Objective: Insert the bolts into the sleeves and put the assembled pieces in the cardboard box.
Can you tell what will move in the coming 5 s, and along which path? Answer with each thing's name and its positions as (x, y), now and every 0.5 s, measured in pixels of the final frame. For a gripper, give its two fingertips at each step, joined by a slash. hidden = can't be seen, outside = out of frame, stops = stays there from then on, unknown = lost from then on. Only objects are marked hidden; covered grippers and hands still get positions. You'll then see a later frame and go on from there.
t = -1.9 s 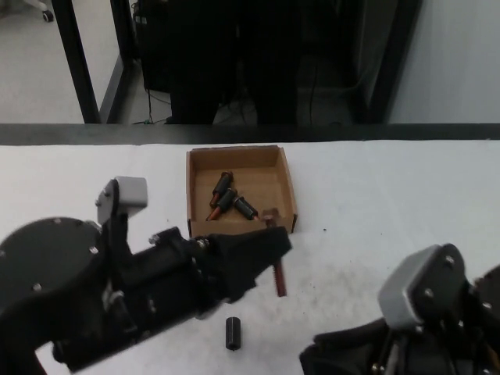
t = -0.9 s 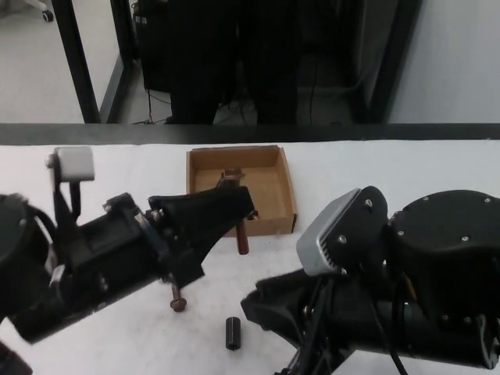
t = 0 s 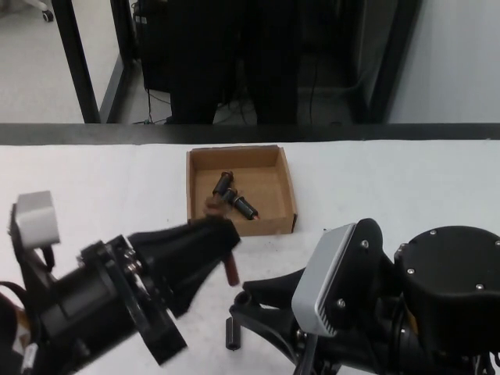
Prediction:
rusty bolt: (224, 241) (243, 263) (241, 262) (237, 254) (237, 250) (236, 247) stops
black sleeve: (246, 308) (245, 307) (250, 306) (246, 302) (242, 302) (239, 299) (244, 298) (246, 295) (244, 289) (243, 283) (241, 277)
robot's left gripper: (230, 234)/(236, 239) (246, 255)/(252, 262) (245, 253)/(251, 260) (241, 243)/(248, 250) (241, 240)/(247, 247) (240, 238)/(246, 244) (241, 239)/(247, 245) (241, 238)/(247, 244) (239, 233)/(245, 239) (237, 229)/(243, 235) (240, 236)/(246, 243)
robot's right gripper: (239, 313)/(251, 292) (235, 310)/(248, 290) (244, 310)/(257, 290) (241, 302)/(254, 284) (233, 305)/(246, 287) (231, 299)/(245, 281) (233, 300)/(247, 281) (239, 295)/(253, 276) (237, 289)/(252, 271) (234, 286)/(248, 269) (228, 273)/(243, 256)

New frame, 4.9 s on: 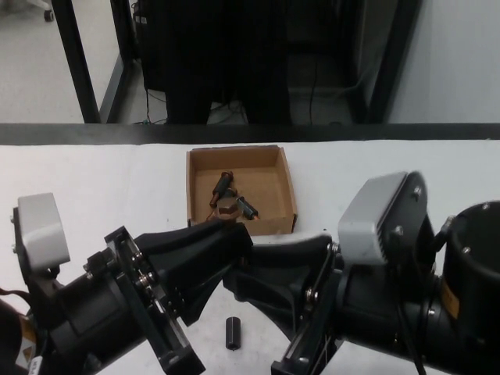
rusty bolt: (236, 244) (237, 246) (244, 262) (263, 278) (275, 196) (274, 148) (264, 162) (265, 172) (266, 181) (261, 186) (252, 201)
black sleeve: (241, 277) (241, 277) (244, 279) (258, 270) (271, 191) (271, 144) (263, 159) (263, 170) (264, 179) (260, 184) (252, 200)
robot's left gripper: (238, 233)/(244, 240) (240, 236)/(246, 243) (240, 238)/(267, 274) (189, 253)/(216, 277) (198, 265)/(198, 266) (176, 219)/(177, 219) (169, 242)/(170, 242) (165, 261)/(165, 262) (174, 228)/(174, 229) (168, 231)/(168, 232) (179, 218)/(170, 252)
robot's right gripper: (228, 277)/(243, 261) (229, 272)/(244, 256) (229, 273)/(244, 257) (232, 262)/(248, 246) (272, 148)/(289, 142) (260, 129)/(276, 126) (254, 148)/(267, 146) (257, 163)/(270, 161) (260, 174)/(272, 172) (255, 167)/(270, 167) (247, 169)/(266, 174)

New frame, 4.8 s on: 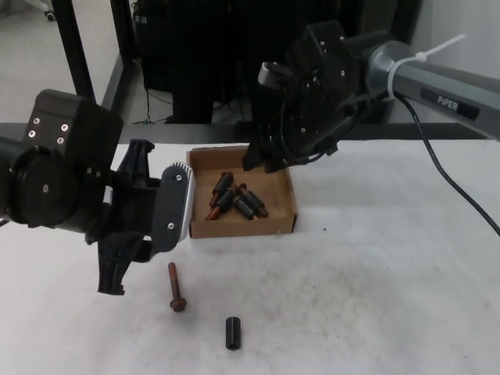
robot's left gripper: (172, 210)/(164, 247) (178, 248)/(164, 279) (169, 271)/(152, 301) (172, 270)/(152, 297) (172, 286)/(150, 311) (183, 258)/(162, 281) (177, 272)/(154, 293) (185, 259)/(162, 279) (183, 281)/(159, 299) (186, 284)/(160, 300) (180, 293)/(173, 297)
robot's right gripper: (249, 162)/(272, 165) (225, 100)/(245, 108) (239, 131)/(262, 129) (350, 212)/(372, 209) (343, 270)/(364, 260) (340, 273)/(360, 264) (336, 270)/(356, 260) (333, 275)/(351, 263) (332, 276)/(350, 264) (332, 276)/(350, 263) (337, 305)/(354, 294)

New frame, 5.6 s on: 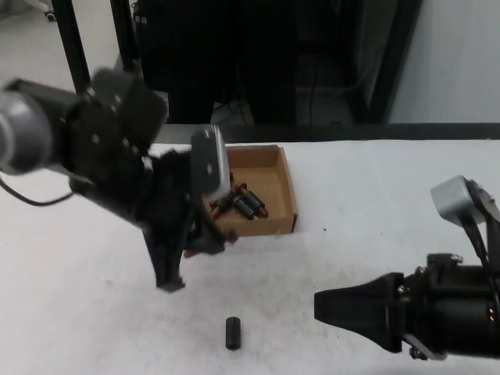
rusty bolt: (211, 244) (211, 185) (175, 187) (140, 188) (130, 192) (129, 194) (130, 195) (131, 195) (131, 196) (134, 207) (149, 255)
black sleeve: (233, 334) (233, 334) (233, 334) (233, 334) (233, 334) (231, 333) (229, 332) (226, 326) (222, 298) (221, 287) (217, 324)
robot's left gripper: (219, 233)/(220, 241) (215, 171)/(219, 178) (178, 131)/(186, 138) (131, 156)/(139, 163) (122, 182)/(130, 187) (122, 182)/(129, 187) (122, 182)/(129, 187) (124, 183)/(131, 189) (124, 184)/(132, 189) (124, 185)/(132, 190) (143, 261)/(149, 267)
robot's right gripper: (318, 304)/(337, 304) (276, 282)/(300, 287) (240, 290)/(267, 296) (241, 342)/(269, 348) (230, 331)/(259, 332) (226, 318)/(254, 316) (221, 343)/(250, 340) (215, 331)/(232, 330) (200, 295)/(217, 290) (214, 300)/(233, 291) (206, 351)/(226, 336)

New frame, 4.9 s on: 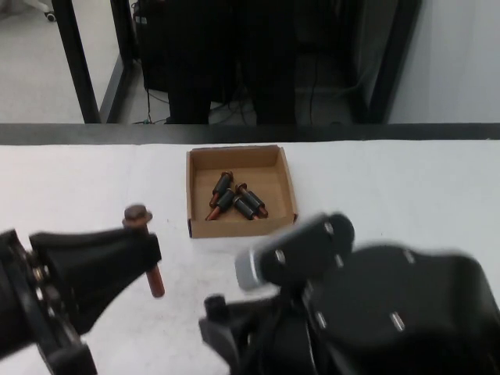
rusty bolt: (147, 251) (157, 273) (161, 284) (165, 292) (179, 310) (190, 325) (188, 322) (188, 318) (192, 330) (199, 341) (235, 301)
black sleeve: (219, 316) (208, 360) (205, 366) (200, 360) (199, 362) (203, 364) (206, 367) (201, 371) (202, 366) (204, 358) (233, 294)
robot's left gripper: (140, 239)/(147, 244) (152, 270)/(157, 277) (155, 272)/(160, 277) (160, 282)/(163, 287) (186, 311)/(189, 317) (185, 314)/(189, 322) (182, 300)/(187, 308) (182, 302)/(186, 310) (186, 315)/(190, 323) (189, 323)/(199, 354) (171, 314)/(198, 355)
robot's right gripper: (208, 330)/(229, 316) outside/(218, 368) outside/(216, 364) outside/(213, 360) outside/(208, 362) outside/(212, 365) outside/(216, 369) outside/(213, 372) outside/(214, 367) outside/(209, 361) (212, 320)/(233, 304)

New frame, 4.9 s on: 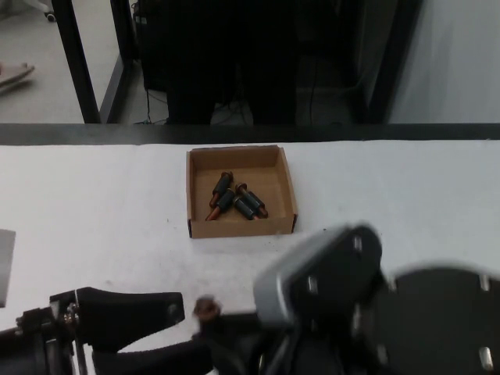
rusty bolt: (216, 341) (273, 203) (265, 162) (260, 151) (269, 176) (272, 190) (269, 196) (267, 197) stops
black sleeve: (213, 334) (271, 194) (263, 152) (258, 144) (266, 169) (269, 183) (266, 189) (263, 191) stops
robot's left gripper: (175, 308)/(201, 355) (174, 318)/(175, 319) (169, 313)/(170, 314) (137, 305)/(138, 305) (94, 266)/(95, 267) (98, 250)/(99, 250) (106, 254)/(107, 254) (109, 265)/(110, 265) (98, 258)/(99, 259) (44, 223)/(45, 223) outside
robot's right gripper: (200, 352)/(221, 333) (287, 177)/(305, 173) (253, 160)/(269, 158) (258, 143)/(272, 141) (264, 173)/(276, 171) (264, 180)/(277, 177) (260, 191)/(283, 187) (275, 160)/(275, 160) (301, 94)/(301, 94) (400, 113)/(400, 113) outside

